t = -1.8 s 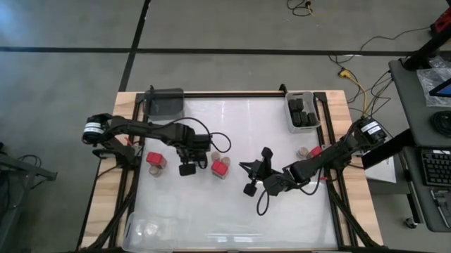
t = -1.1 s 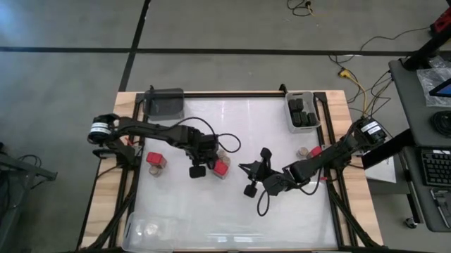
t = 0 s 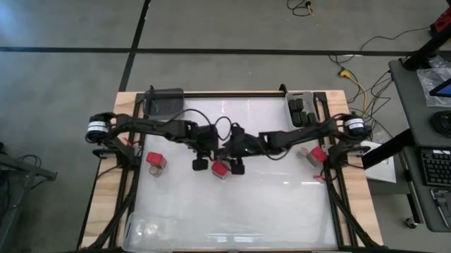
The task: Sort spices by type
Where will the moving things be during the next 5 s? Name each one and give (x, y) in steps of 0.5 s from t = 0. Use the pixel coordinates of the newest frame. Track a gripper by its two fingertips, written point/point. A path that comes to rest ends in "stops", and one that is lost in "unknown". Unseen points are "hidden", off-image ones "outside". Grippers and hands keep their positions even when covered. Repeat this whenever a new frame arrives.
robot's left gripper: (210, 154)/(210, 154) (199, 151)/(199, 151) (195, 152)/(195, 152) (197, 151)/(197, 151) (198, 150)/(198, 150) (195, 150)/(195, 150) (198, 154)/(198, 154) (205, 157)/(205, 157) stops
robot's right gripper: (222, 158)/(222, 146) (217, 157)/(217, 146) (220, 157)/(220, 147) (220, 155)/(220, 147) (219, 153)/(219, 148) (231, 130)/(234, 125) (288, 107)/(294, 104) (313, 100)/(319, 99) (314, 96)/(320, 95) (310, 101)/(315, 101) (308, 104)/(314, 104)

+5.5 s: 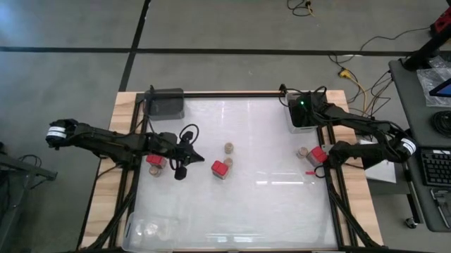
red-lidded spice jar: (220, 169) (220, 169) (220, 169) (220, 170) (220, 170) (220, 171) (218, 171) (193, 138) (170, 107) (167, 99) (170, 103)
robot's left gripper: (204, 160)/(204, 160) (204, 160)/(204, 161) (203, 167)/(203, 167) (213, 166)/(208, 176) (223, 163)/(216, 176) (224, 165)/(218, 176) (221, 166)/(217, 174) (195, 136)/(194, 146) (161, 100)/(169, 105) (159, 97)/(168, 96) (163, 101)/(172, 100)
robot's right gripper: (306, 105)/(313, 105) (305, 100)/(314, 100) (275, 111)/(285, 106) (255, 139)/(263, 129) (248, 155)/(254, 143) (247, 157)/(253, 146) (247, 157)/(253, 146) (249, 166)/(253, 156) (251, 172)/(255, 160) (256, 184)/(258, 171) (259, 191)/(261, 177)

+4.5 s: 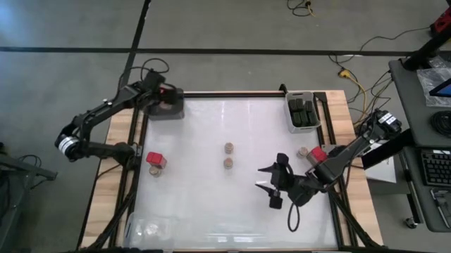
red-lidded spice jar: (166, 98) (170, 103) (173, 104) (175, 104) stops
robot's left gripper: (159, 97)/(167, 97) (163, 100)/(172, 99) (167, 101)/(175, 100) (169, 100)/(178, 99) (170, 100)/(178, 99) (169, 100)/(179, 98) (169, 98)/(180, 96) (171, 96)/(181, 95) (172, 100)/(182, 99) (169, 99)/(179, 101) (169, 145)/(169, 158)
robot's right gripper: (255, 183)/(258, 171) (259, 191)/(261, 177) (259, 191)/(261, 177) (259, 191)/(261, 177) (259, 191)/(261, 177) (259, 191)/(261, 177) (258, 192)/(260, 177) (258, 192)/(260, 177) (258, 192)/(260, 177) (257, 191)/(260, 176) (252, 179)/(257, 162)

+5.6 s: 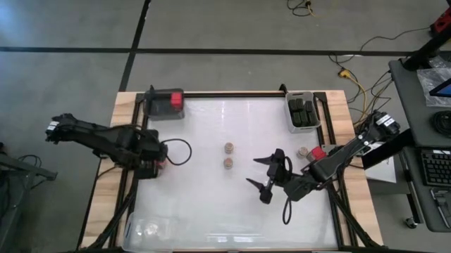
red-lidded spice jar: (156, 160) (156, 160) (156, 160) (156, 160) (156, 159) hidden hidden hidden (159, 100) (160, 101) (162, 103)
robot's left gripper: (156, 152)/(154, 165) (158, 152)/(155, 165) (157, 152)/(155, 165) (156, 151)/(155, 164) (155, 152)/(154, 162) (157, 146)/(157, 155) (150, 105)/(157, 111) (153, 97)/(161, 101) (153, 98)/(162, 100) (156, 102)/(165, 103) (159, 103)/(168, 103)
robot's right gripper: (246, 177)/(253, 160) (246, 178)/(253, 161) (246, 180)/(252, 162) (247, 183)/(252, 165) (248, 185)/(253, 167) (248, 188)/(253, 170) (253, 199)/(256, 180) (255, 202)/(258, 183) (263, 211)/(264, 191) (264, 211)/(265, 191) (267, 214)/(266, 193)

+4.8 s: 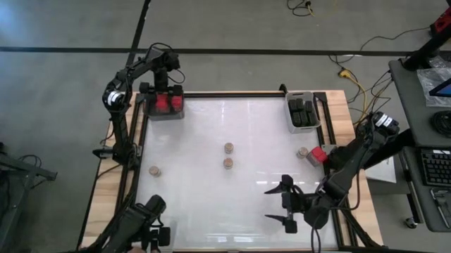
robot's left gripper: (157, 103)/(166, 104) (159, 103)/(167, 103) (159, 105)/(168, 105) (159, 103)/(169, 104) (158, 102)/(168, 103) (156, 101)/(166, 102) (156, 100)/(166, 101) (151, 93)/(160, 94) (153, 98)/(153, 98) (152, 100)/(152, 100) (155, 103)/(155, 103)

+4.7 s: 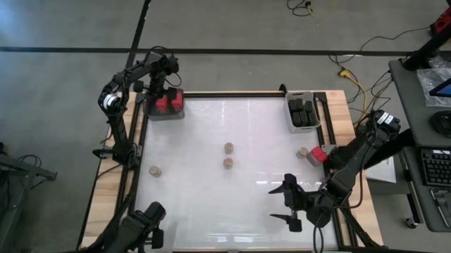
red-lidded spice jar: (316, 156) (316, 156) (316, 156) (316, 156) (316, 156) (316, 156) (316, 156) (317, 156) (316, 154) (303, 140) (274, 132)
robot's left gripper: (153, 102)/(153, 102) (156, 102)/(156, 102) (157, 102)/(157, 102) (162, 93)/(162, 93) (200, 129)/(200, 129) (204, 174)/(204, 174) (214, 181)/(214, 181) (220, 194)/(220, 194) (218, 194)/(218, 194) (218, 194)/(218, 194) (207, 191)/(207, 191)
robot's right gripper: (270, 214)/(269, 194) (271, 215)/(269, 195) (271, 215)/(269, 195) (270, 204)/(271, 183) (294, 168)/(304, 153) (307, 155)/(318, 143) (312, 157)/(322, 145) (315, 160)/(322, 149) (317, 158)/(321, 151) (304, 140)/(308, 132) (274, 135)/(276, 127)

